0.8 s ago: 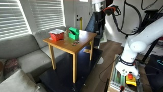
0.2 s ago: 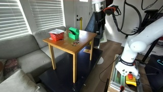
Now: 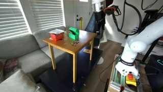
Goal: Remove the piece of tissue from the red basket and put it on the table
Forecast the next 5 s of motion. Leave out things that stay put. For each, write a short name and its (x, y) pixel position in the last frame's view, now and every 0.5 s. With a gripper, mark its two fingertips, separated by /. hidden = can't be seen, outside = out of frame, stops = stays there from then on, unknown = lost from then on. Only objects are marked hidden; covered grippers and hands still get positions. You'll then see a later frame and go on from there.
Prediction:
gripper: (103, 30)/(99, 34) (103, 30)/(99, 34) (103, 30)/(99, 34) (97, 28)/(92, 32) (82, 25)/(76, 28) (71, 25)/(67, 29) (69, 25)/(64, 29) (65, 27)/(60, 30) (60, 30)/(55, 33) (56, 31)/(54, 33) (55, 32)/(55, 32)

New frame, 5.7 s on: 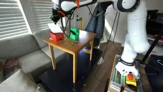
white tissue: (55, 28) (66, 26) (77, 24) (87, 22) (89, 29) (89, 33) (88, 34) stops
gripper: (55, 24)/(55, 24) (63, 15)/(63, 15) (78, 14)/(77, 14) (87, 19)/(87, 19) (90, 27)/(90, 27) (89, 30)/(89, 30) (86, 29)/(84, 30) (84, 26)/(78, 26) (83, 22)/(77, 22) (79, 21)/(73, 20) (79, 21)/(73, 20)

